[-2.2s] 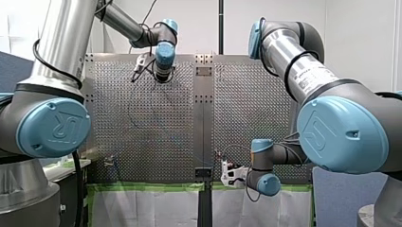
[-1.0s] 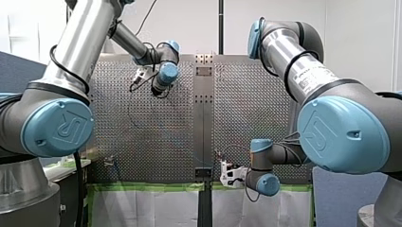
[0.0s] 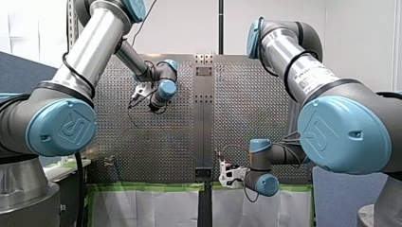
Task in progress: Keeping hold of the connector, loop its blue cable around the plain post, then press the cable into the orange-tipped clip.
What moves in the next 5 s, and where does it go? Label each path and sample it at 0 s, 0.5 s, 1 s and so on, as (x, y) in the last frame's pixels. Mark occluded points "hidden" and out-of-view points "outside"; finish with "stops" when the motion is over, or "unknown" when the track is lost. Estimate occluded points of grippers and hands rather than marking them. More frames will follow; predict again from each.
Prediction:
robot's left gripper: (154, 108) (160, 126) (169, 146) (179, 155) (186, 167) (194, 166) (199, 171) (200, 171) (198, 170) (201, 164) (203, 161)
robot's right gripper: (230, 170) (230, 170) (229, 170) (229, 170) (229, 170) (231, 170) (233, 170) (233, 170) (237, 169) (240, 169) (243, 167)

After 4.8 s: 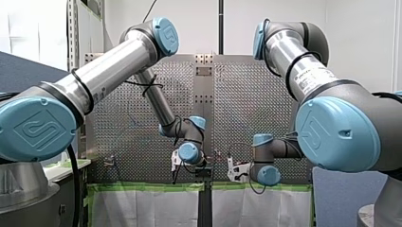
thin blue cable: (163, 141) (165, 140) (168, 139) (170, 138) stops
robot's left gripper: (203, 161) (201, 158) (197, 157) (201, 161) (204, 156) (204, 152) (202, 150) (202, 147) (202, 152) (208, 148) (208, 156)
robot's right gripper: (242, 168) (245, 163) (251, 160) (256, 160) (259, 158) (260, 155) (259, 152) stops

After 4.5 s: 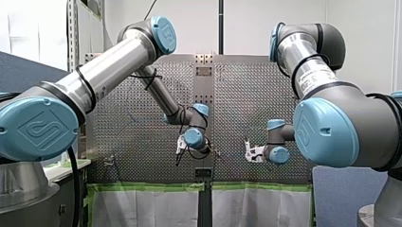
thin blue cable: (171, 137) (171, 137) (171, 137) (171, 137) (171, 137) (171, 137) (171, 137) (169, 137) (167, 138) (165, 139) (164, 138)
robot's left gripper: (208, 148) (208, 156) (210, 157) (209, 158) (205, 156) (205, 156) (206, 157) (204, 158) (202, 161) (197, 167) (189, 161)
robot's right gripper: (260, 151) (260, 151) (260, 151) (260, 152) (260, 152) (260, 152) (255, 156) (253, 164) (250, 171) (250, 175) (245, 167)

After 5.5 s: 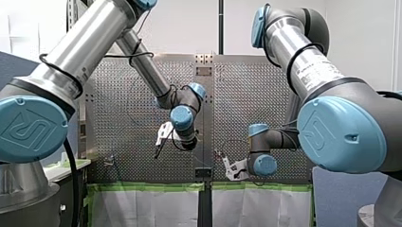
robot's left gripper: (192, 145) (193, 125) (192, 134) (192, 138) (191, 131) (194, 144) (193, 151) (192, 154) (192, 161) (194, 160) (195, 170)

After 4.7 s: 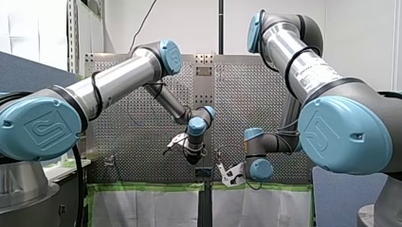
robot's left gripper: (194, 163) (193, 178) (188, 188) (189, 187) (189, 184) (191, 178) (189, 176) (189, 178) (189, 178) (191, 178) (194, 170)
robot's right gripper: (236, 171) (235, 171) (235, 171) (235, 171) (236, 171) (237, 171) (238, 170) (238, 168) (240, 167) (241, 157) (241, 156)

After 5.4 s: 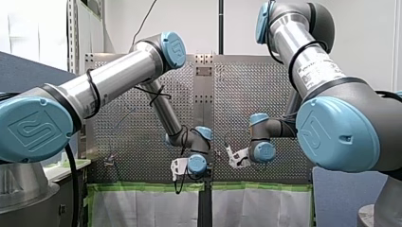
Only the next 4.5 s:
robot's left gripper: (199, 165) (199, 165) (196, 169) (194, 169) (197, 164) (199, 162) stops
robot's right gripper: (244, 156) (247, 155) (249, 159) (249, 152) (248, 151) (248, 150) (250, 149) stops

